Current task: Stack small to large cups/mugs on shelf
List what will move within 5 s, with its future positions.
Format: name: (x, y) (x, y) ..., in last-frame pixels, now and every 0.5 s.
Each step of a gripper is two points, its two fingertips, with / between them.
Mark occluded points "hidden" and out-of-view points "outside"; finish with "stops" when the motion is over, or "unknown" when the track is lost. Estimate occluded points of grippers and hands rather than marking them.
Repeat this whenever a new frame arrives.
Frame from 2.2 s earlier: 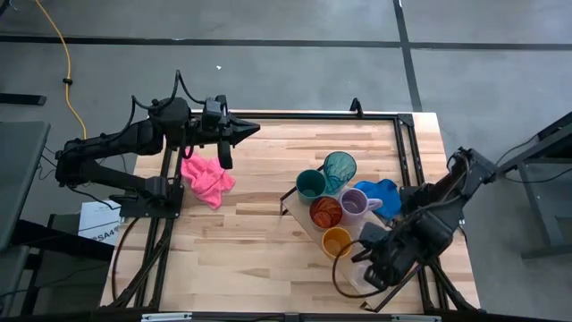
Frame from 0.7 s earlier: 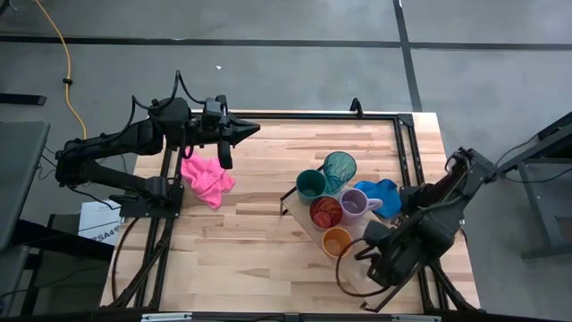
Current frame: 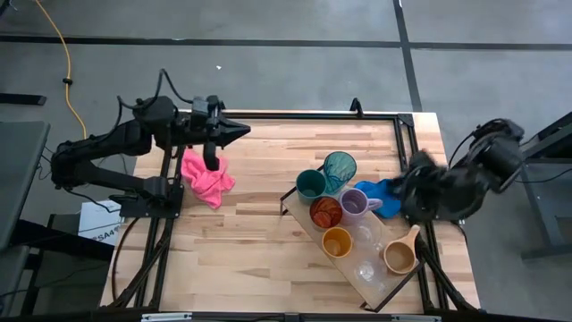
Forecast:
robot's left gripper: (251, 129)/(251, 129) (243, 127)/(243, 127) (243, 127)/(243, 127) (243, 127)/(243, 127) (243, 127)/(243, 127) (243, 130)/(243, 130) (244, 133)/(244, 133) (245, 134)/(245, 134) (244, 160)/(244, 160) (224, 168)/(224, 168) (218, 172)/(218, 172)
robot's right gripper: (383, 194)/(385, 187) (397, 159)/(397, 159) (392, 156)/(392, 156) (392, 161)/(392, 161) (372, 163)/(372, 163) (368, 138)/(368, 138) (377, 133)/(377, 133) (383, 135)/(383, 135) (383, 137)/(383, 137) (381, 142)/(381, 142) (380, 146)/(380, 146)

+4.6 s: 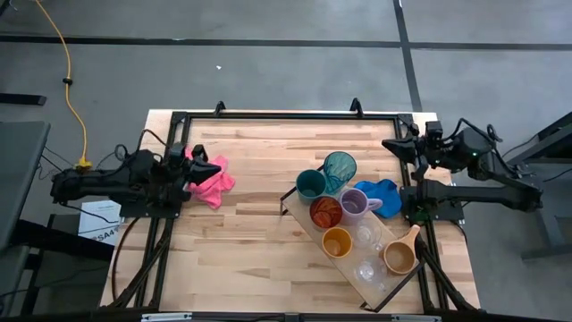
robot's left gripper: (222, 169)/(222, 169) (218, 173)/(218, 173) (226, 183)/(226, 183) (228, 190)/(228, 190) stops
robot's right gripper: (381, 143)/(381, 143) (380, 146)/(380, 146) (379, 149)/(379, 149) (379, 153)/(379, 153) (368, 159)/(368, 159) (384, 169)/(384, 169) (376, 172)/(376, 172) (366, 178)/(366, 178) (364, 184)/(364, 184) (360, 187)/(360, 187) (360, 188)/(360, 188)

